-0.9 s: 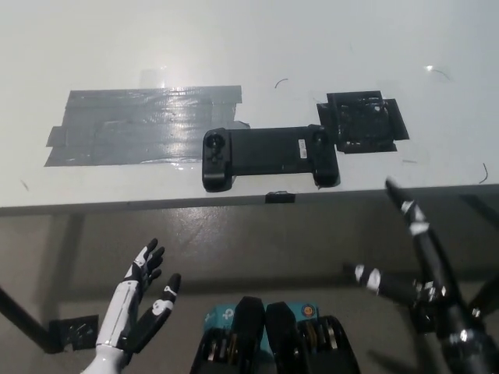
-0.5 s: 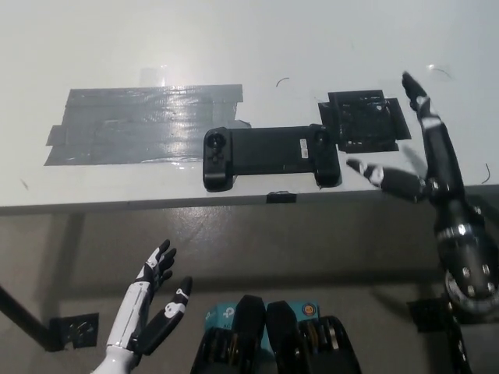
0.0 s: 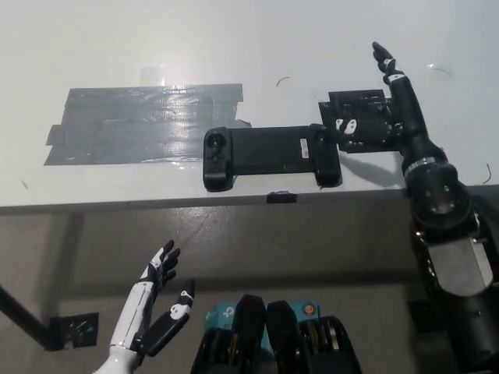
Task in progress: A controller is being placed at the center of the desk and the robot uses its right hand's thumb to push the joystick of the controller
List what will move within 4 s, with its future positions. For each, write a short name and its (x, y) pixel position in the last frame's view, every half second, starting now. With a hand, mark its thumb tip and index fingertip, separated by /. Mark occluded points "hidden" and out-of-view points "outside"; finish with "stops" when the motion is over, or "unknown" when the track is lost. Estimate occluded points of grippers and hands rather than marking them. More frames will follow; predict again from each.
left white robot hand: (191, 280)/(172, 242) (190, 280)/(172, 240) (188, 278)/(173, 237) (186, 275)/(172, 234) (187, 275)/(173, 234) (188, 272)/(175, 231) (188, 253)/(175, 211) stops
right black robot hand: (326, 122)/(375, 44) (319, 135)/(365, 73) (318, 135)/(364, 82) (322, 123)/(362, 79) (330, 106)/(374, 52) (336, 156)/(395, 71) (340, 283)/(388, 189) (328, 297)/(366, 208) (321, 306)/(353, 219)

